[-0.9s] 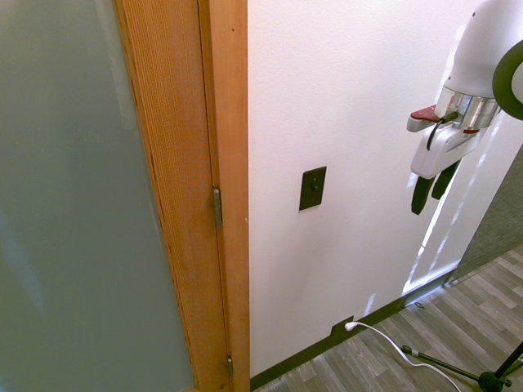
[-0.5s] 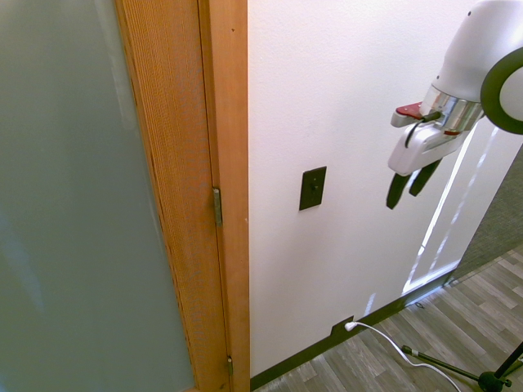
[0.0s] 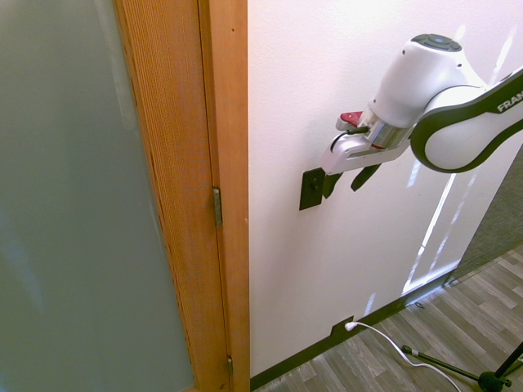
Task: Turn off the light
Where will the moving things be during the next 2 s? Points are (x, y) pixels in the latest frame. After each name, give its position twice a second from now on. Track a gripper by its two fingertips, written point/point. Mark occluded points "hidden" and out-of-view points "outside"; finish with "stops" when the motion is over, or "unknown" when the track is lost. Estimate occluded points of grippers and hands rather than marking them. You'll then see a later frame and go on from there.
robot gripper: (325, 198)/(354, 190) (320, 194)/(341, 186) (314, 190)/(328, 182) (315, 191)/(320, 188) (315, 198)/(318, 197)

